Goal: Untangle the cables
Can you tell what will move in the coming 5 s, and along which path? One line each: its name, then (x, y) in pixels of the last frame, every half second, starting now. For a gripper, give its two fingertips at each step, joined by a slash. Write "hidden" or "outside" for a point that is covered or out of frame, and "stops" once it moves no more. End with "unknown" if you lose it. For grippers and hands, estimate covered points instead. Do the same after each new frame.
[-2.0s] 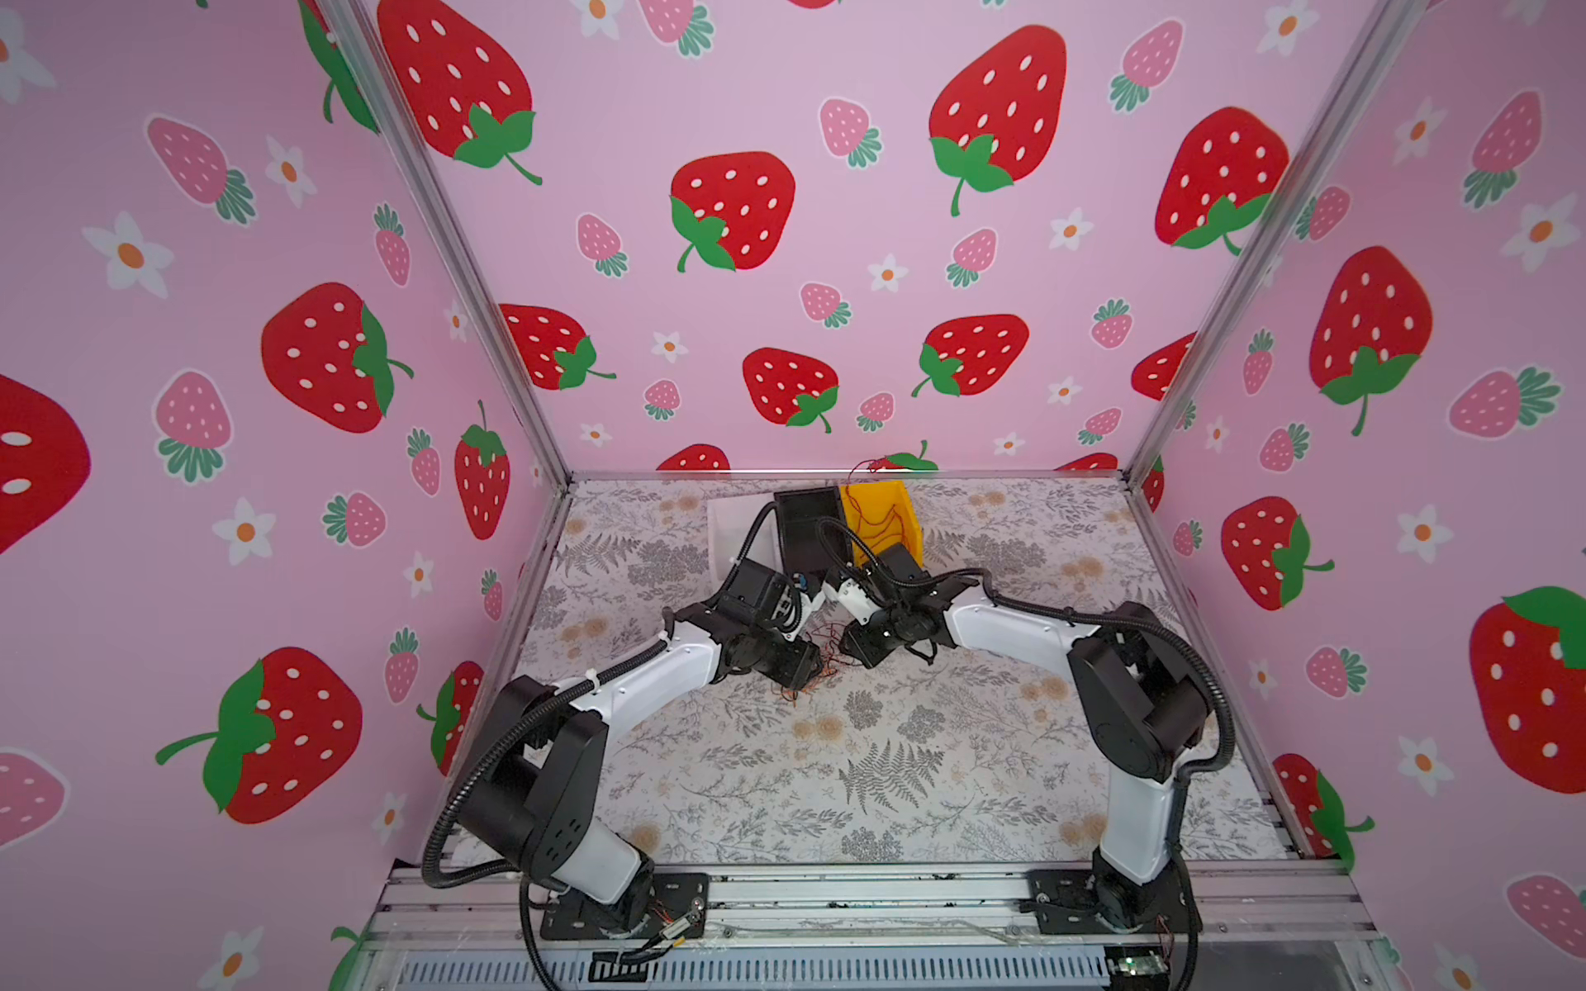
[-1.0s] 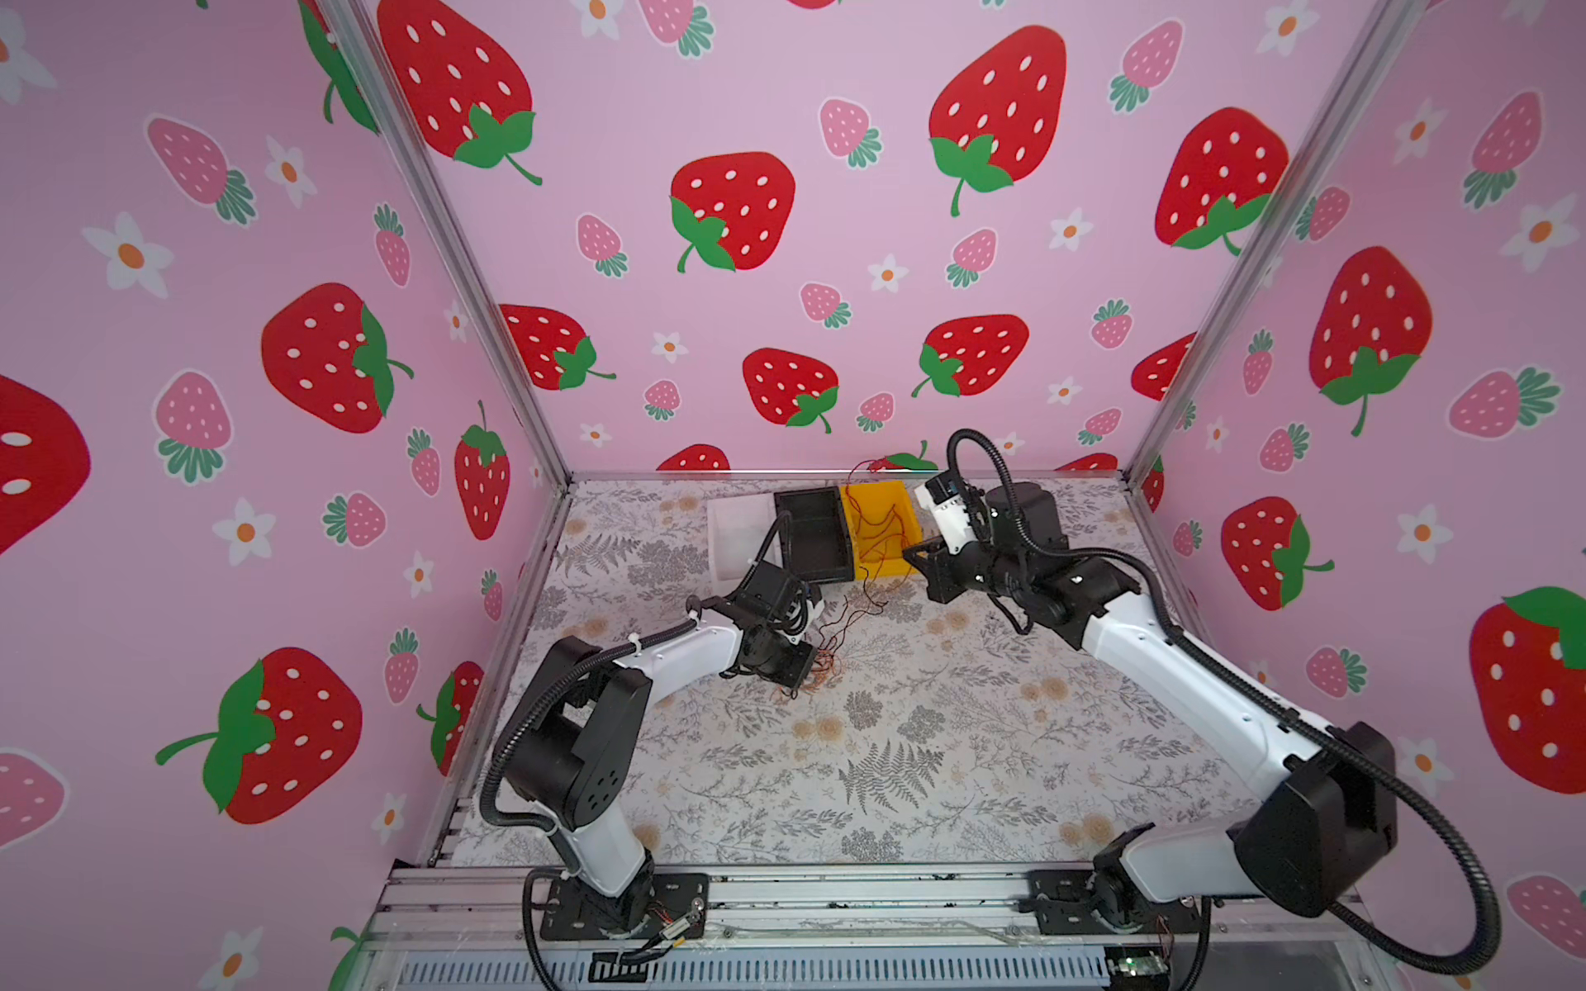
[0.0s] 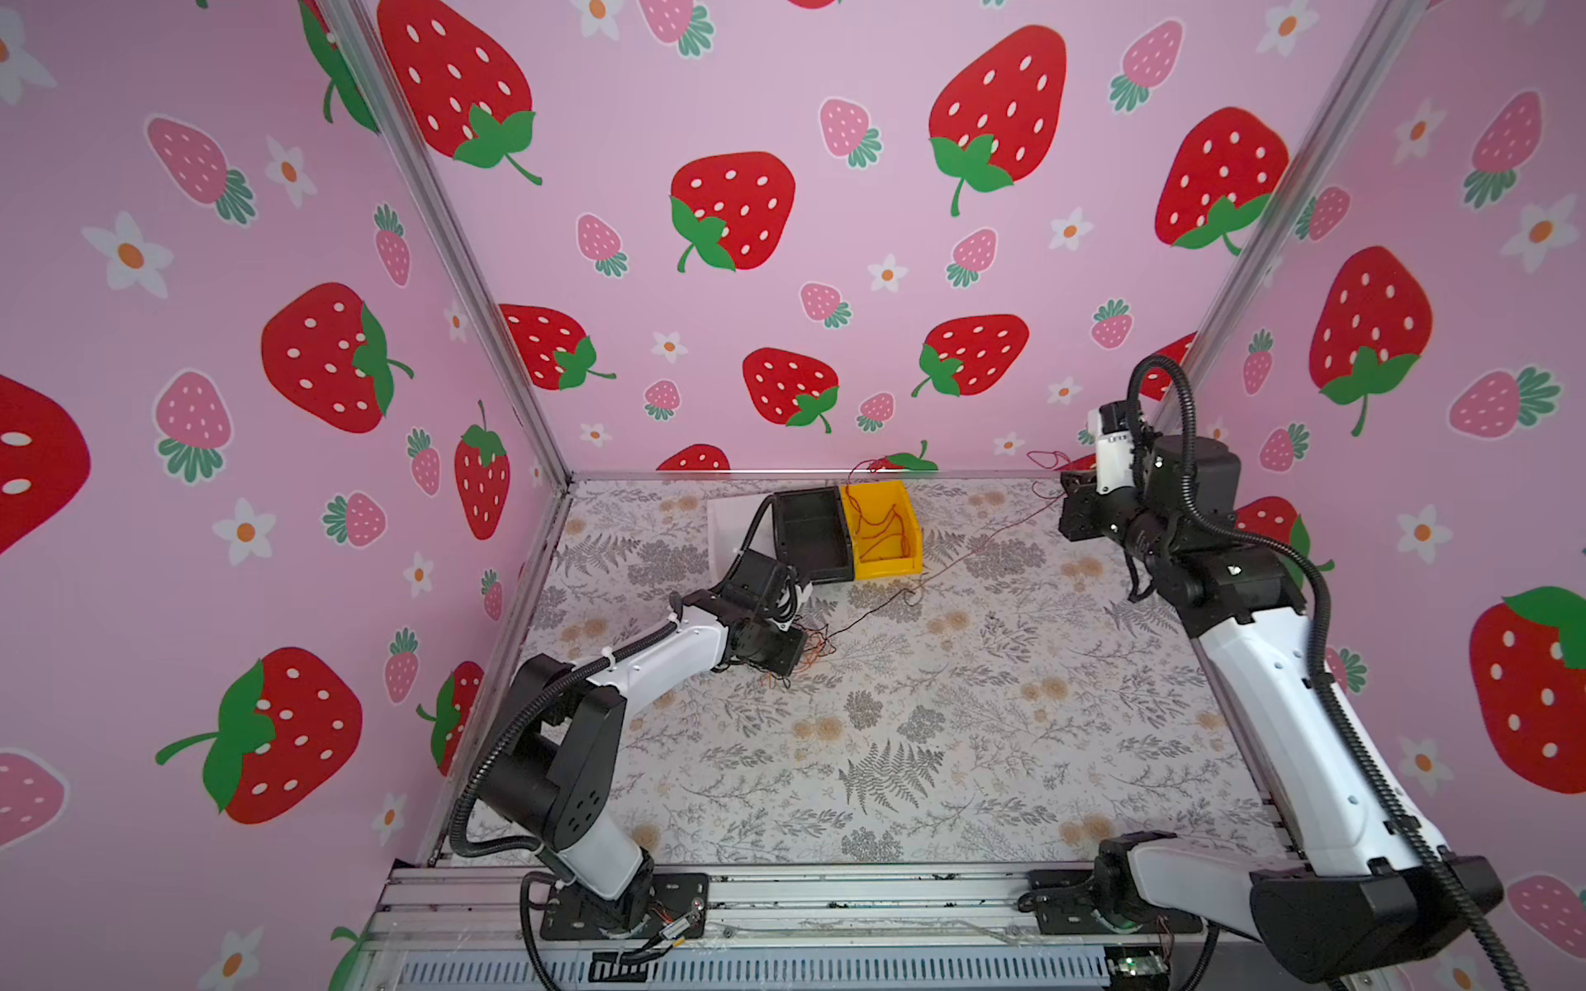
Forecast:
red cable: (1023, 498) (1068, 461) (1043, 483) (991, 513) (939, 550) (918, 558) (913, 559) (910, 558) (898, 541) (892, 523) (885, 515)
robot's left gripper: (793, 651)/(794, 652) (791, 651)/(792, 651) (796, 641)/(804, 645) (791, 608)/(821, 627) (843, 498)/(875, 526) (872, 515)/(898, 542) (881, 535)/(897, 550) (893, 524)/(897, 528) (887, 486)/(887, 486) (887, 449)/(888, 449) (859, 452)/(876, 456)
robot's right gripper: (1066, 477)/(1067, 477) (1110, 462)/(1110, 462) (1063, 481)/(1064, 481) (1015, 515)/(1015, 515) (951, 552)/(951, 552) (938, 556)/(938, 556) (933, 556)/(933, 556) (931, 565)/(931, 564) (930, 568)/(931, 568) (927, 520)/(928, 520) (920, 509)/(921, 509)

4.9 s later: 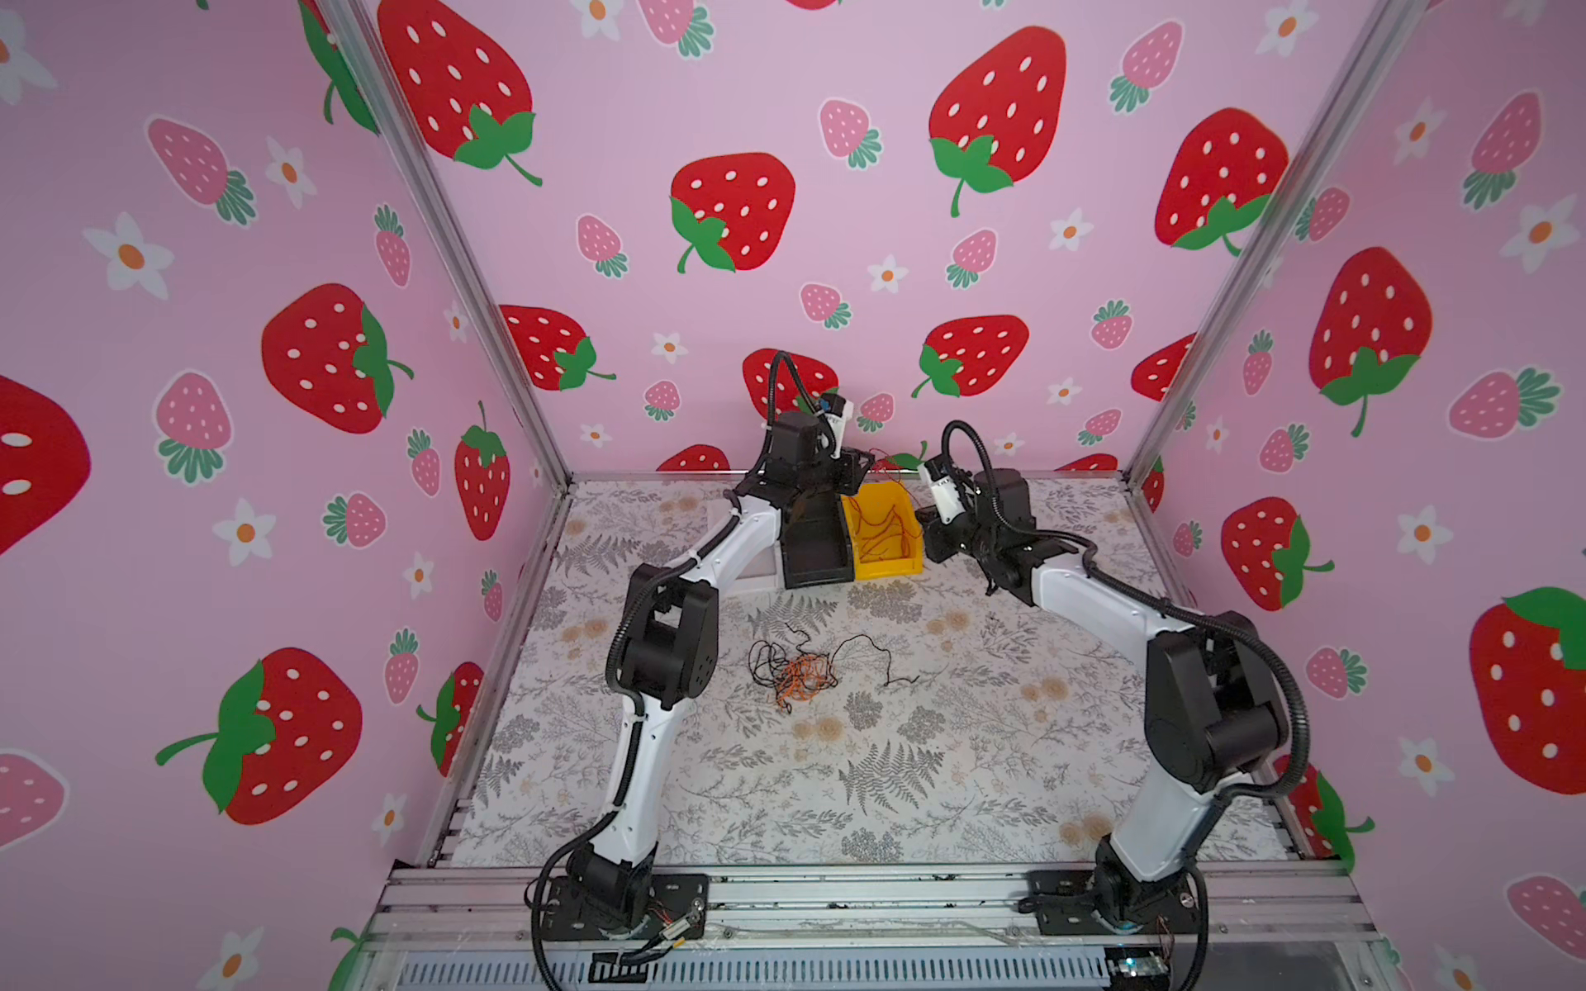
black cable: (842, 657) (842, 657) (842, 657) (842, 657) (842, 657) (842, 657) (845, 658) (848, 652) (865, 632) (883, 624) (897, 612)
black cable: (781, 666) (781, 666) (781, 666) (781, 666) (781, 666) (781, 666) (781, 666) (788, 664) (818, 657) (855, 651) (870, 657)
orange cable: (803, 676) (803, 676) (803, 676) (803, 676) (803, 676) (803, 676) (803, 676) (805, 674) (840, 659) (881, 645) (890, 652)
robot's left gripper: (864, 453)/(876, 456) (851, 442)/(877, 447) (832, 428)/(861, 434) (790, 462)/(825, 472) (762, 562)/(793, 570) (760, 627)/(794, 637) (749, 634)/(789, 649) (749, 625)/(800, 645) (774, 633)/(802, 651) (815, 642)/(841, 671) (860, 616)/(875, 635)
robot's right gripper: (918, 513)/(919, 513) (920, 499)/(920, 499) (910, 496)/(911, 496) (889, 511)/(904, 506) (901, 500)/(928, 488) (851, 654)/(873, 632) (847, 650)/(860, 633) (865, 622)/(865, 622) (892, 584)/(892, 584) (906, 575)/(906, 575) (897, 562)/(897, 561)

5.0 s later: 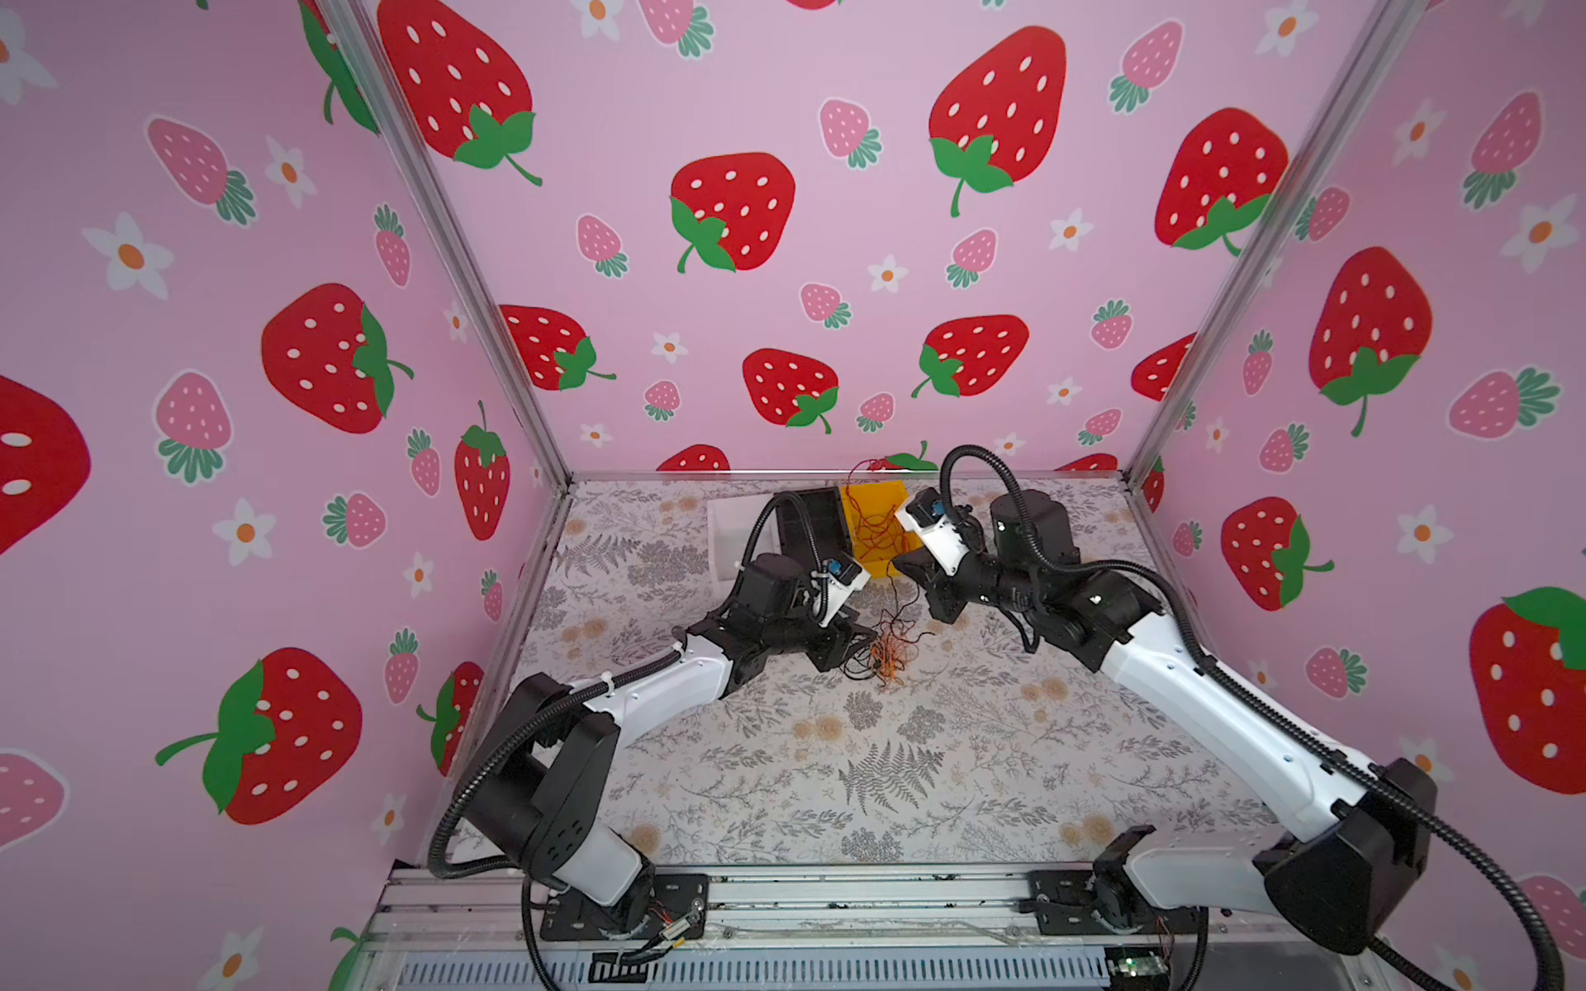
black cable: (897, 612) (899, 593) (909, 557) (923, 530) (944, 514) (965, 499) (986, 483) (998, 474) (981, 481) (949, 549) (917, 618)
black cable: (870, 657) (868, 657) (881, 652) (910, 633) (900, 639) (887, 647) (854, 656) (820, 658) (781, 642) (788, 639) (796, 636)
orange cable: (890, 652) (885, 647) (892, 628) (901, 608) (888, 617) (873, 627) (850, 632) (824, 632) (781, 619) (788, 617) (796, 614)
robot's left gripper: (860, 616)/(875, 635) (862, 618)/(878, 639) (862, 613)/(880, 636) (874, 606)/(898, 640) (906, 610)/(909, 615) (862, 630)/(863, 632) (834, 642)/(835, 643) (816, 635)/(817, 636) (765, 620)/(766, 621) (761, 611)/(762, 611) (783, 611)/(785, 612)
robot's right gripper: (897, 562)/(897, 561) (902, 536)/(903, 535) (927, 471)/(927, 471) (934, 436)/(934, 436) (935, 434)/(936, 433) (1041, 366)/(1041, 365) (1096, 345)/(1096, 345) (1135, 335)/(1135, 335) (1145, 363)/(1146, 363) (1055, 498)/(1055, 498) (999, 603)/(1011, 602)

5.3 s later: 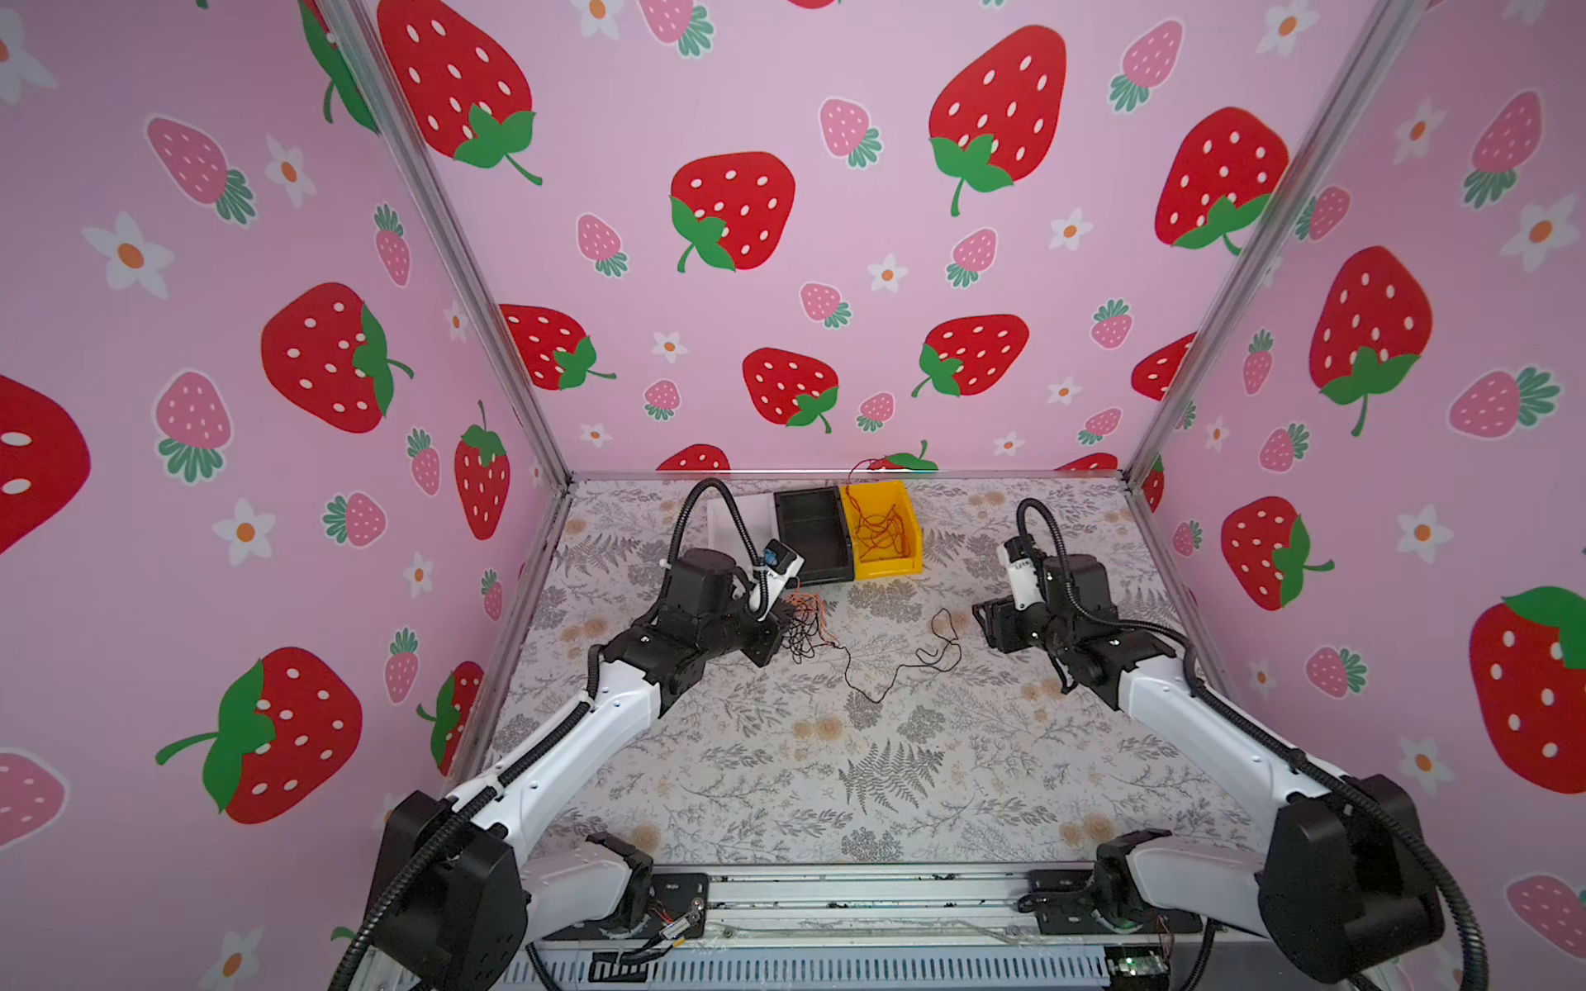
black cable: (897, 659) (892, 658) (888, 653) (897, 624) (922, 615) (937, 620) (922, 600) (872, 550) (825, 491) (798, 485) (797, 489)
black cable: (800, 634) (803, 622) (803, 611) (787, 617) (770, 627) (772, 641) (781, 660) (788, 676) (806, 671) stops
orange cable: (800, 612) (803, 601) (803, 590) (786, 595) (767, 606) (768, 620) (779, 641) (788, 661) (820, 661) stops
robot's left gripper: (792, 607)/(793, 608) (803, 590)/(804, 591) (797, 588)/(798, 589) (768, 587)/(769, 588) (756, 596)/(757, 597) (757, 603)/(758, 604) (775, 636)/(776, 637) (776, 641)/(795, 651) (762, 587)/(807, 621) (771, 539)/(821, 569) (806, 536)/(807, 536)
robot's right gripper: (974, 609)/(1006, 604) (858, 661)/(877, 638) (842, 637)/(844, 634) (886, 582)/(887, 582) (939, 570)/(939, 569) (948, 575)/(949, 575) (921, 515)/(921, 515) (859, 416)/(859, 416) (812, 371)/(812, 371) (794, 379)/(794, 379) (807, 391)/(807, 390)

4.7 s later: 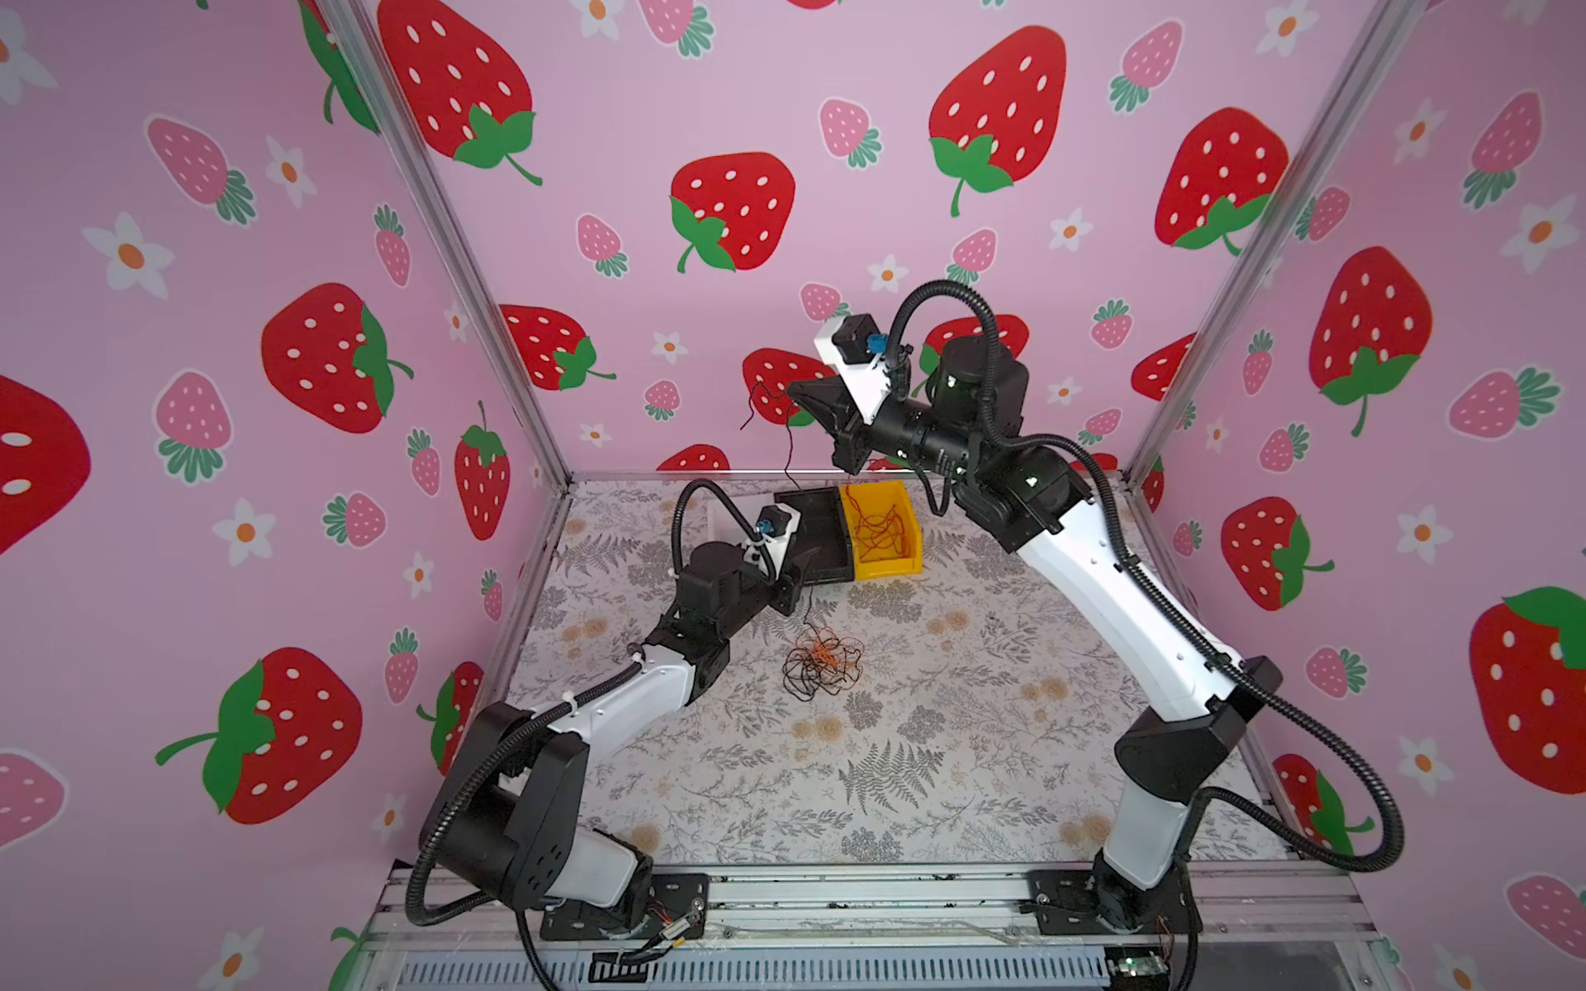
black cable: (790, 491) (802, 488) (780, 500) (757, 524) (751, 517) (743, 511) (741, 512) (741, 515) (741, 535) stops
robot's left gripper: (795, 537)/(816, 551) (804, 523)/(804, 523) (780, 460)/(780, 460) (762, 439)/(762, 440) (758, 437)/(758, 437) (751, 421)/(751, 421) (743, 439)/(743, 439) (735, 432)/(735, 432) (742, 474)/(742, 474) (745, 488)/(745, 488) (737, 502)/(750, 507)
robot's right gripper: (789, 389)/(789, 389) (845, 397)/(845, 396) (854, 460)/(869, 451) (836, 523)/(861, 504) (877, 574)/(905, 557) (899, 576)/(928, 562) (909, 577)/(939, 565) (904, 579)/(934, 567) (903, 580)/(933, 570) (910, 595)/(939, 586) (921, 605)/(951, 595)

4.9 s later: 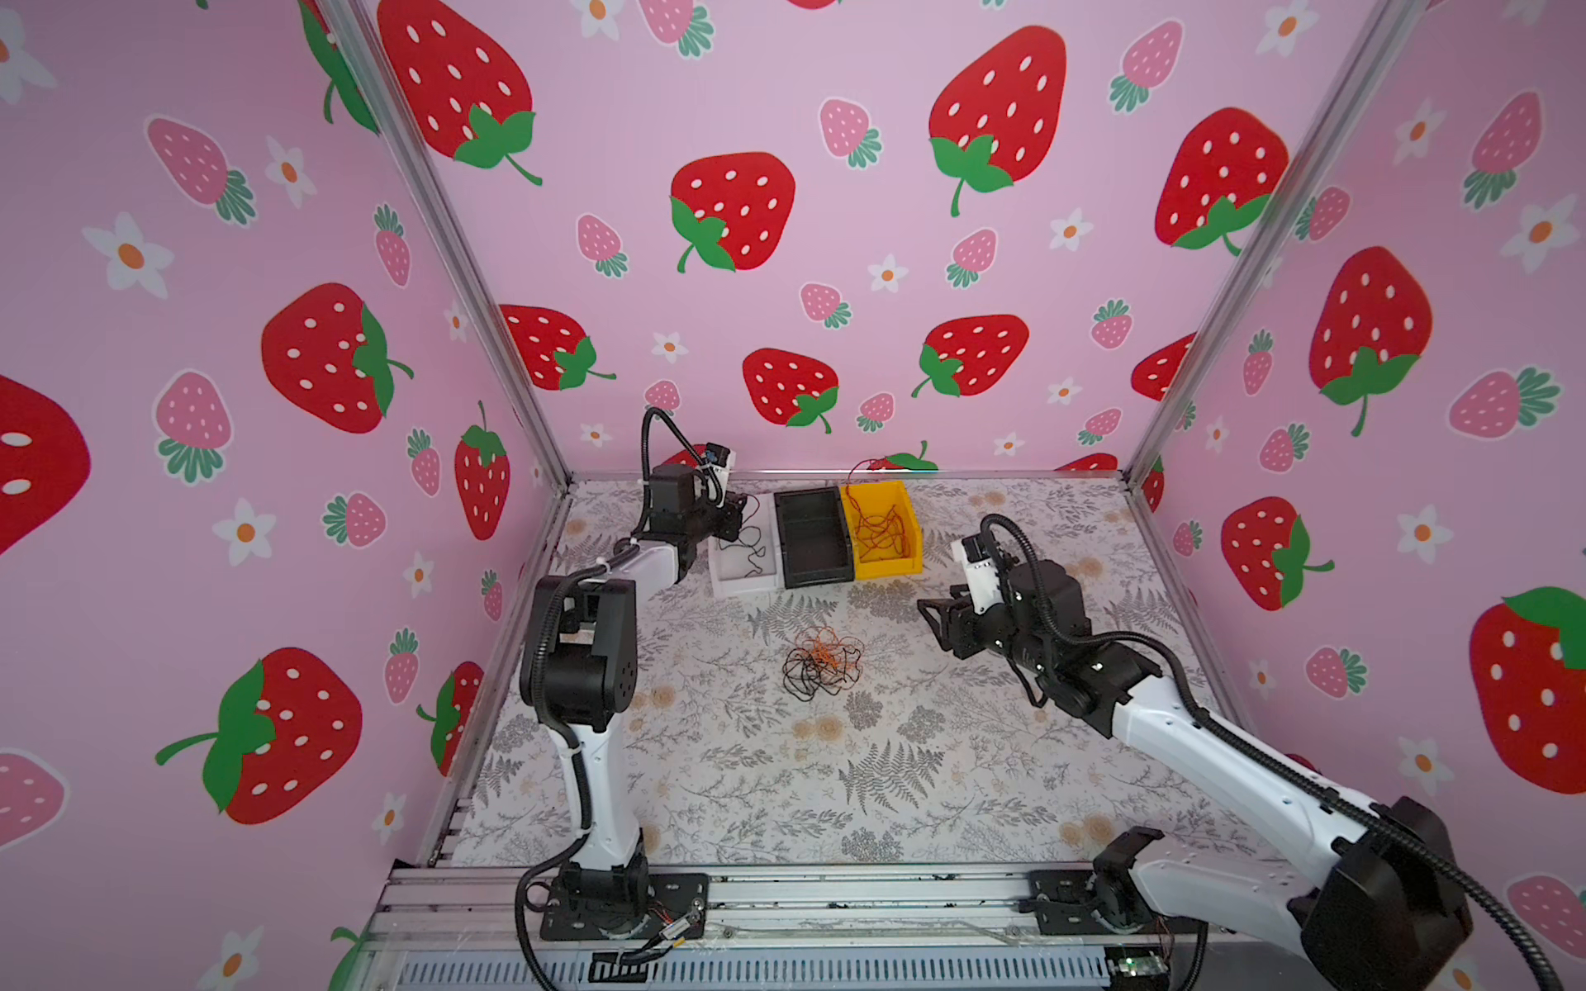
black cable: (815, 669) (815, 669) (815, 669) (815, 669) (818, 669) (826, 669) (833, 667) (849, 660) (858, 655) (861, 654) (888, 645)
orange cable: (830, 657) (830, 657) (830, 657) (830, 658) (833, 660) (841, 654) (848, 653) (862, 647) (870, 643) (875, 642) (904, 633)
robot's left gripper: (738, 494)/(748, 498) (720, 490)/(758, 502) (739, 527)/(769, 539) (766, 642)/(785, 651) (770, 638)/(790, 649) (791, 624)/(805, 642) (811, 627)/(821, 648) (815, 627)/(824, 651) (831, 627)/(839, 655) (843, 636)/(849, 661) (845, 646)/(845, 647)
robot's right gripper: (920, 601)/(950, 592) (929, 607)/(960, 597) (895, 628)/(922, 618) (819, 627)/(840, 622) (824, 643)/(825, 643) (841, 634)/(841, 634) (848, 630)/(848, 630) (863, 616)/(863, 616) (868, 615)/(868, 615) (876, 613)/(877, 613) (911, 609)/(911, 609)

